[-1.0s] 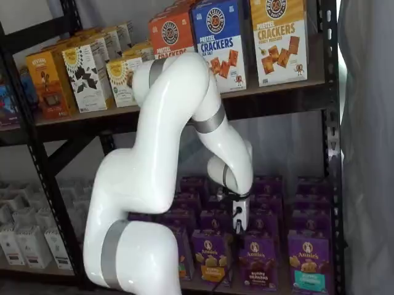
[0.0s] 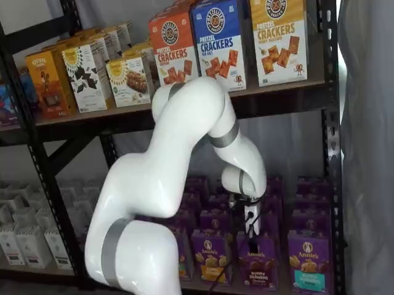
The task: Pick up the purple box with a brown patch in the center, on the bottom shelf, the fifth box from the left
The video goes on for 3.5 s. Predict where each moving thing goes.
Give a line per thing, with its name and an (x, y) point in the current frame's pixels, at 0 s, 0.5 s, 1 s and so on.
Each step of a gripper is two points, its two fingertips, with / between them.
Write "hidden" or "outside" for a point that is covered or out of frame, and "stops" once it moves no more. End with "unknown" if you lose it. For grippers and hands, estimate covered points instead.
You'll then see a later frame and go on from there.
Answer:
purple Annie's chocolate Bunny Grahams box: (257, 261) (257, 261) (257, 261) (257, 261) (257, 262) (256, 262) (252, 263) (248, 264)
gripper: (253, 249)/(255, 230) (254, 254)/(257, 235) (255, 253)/(256, 239) (254, 252)/(255, 240) (253, 251)/(255, 240) (253, 251)/(254, 243) (250, 251)/(251, 243) (245, 251)/(246, 243)

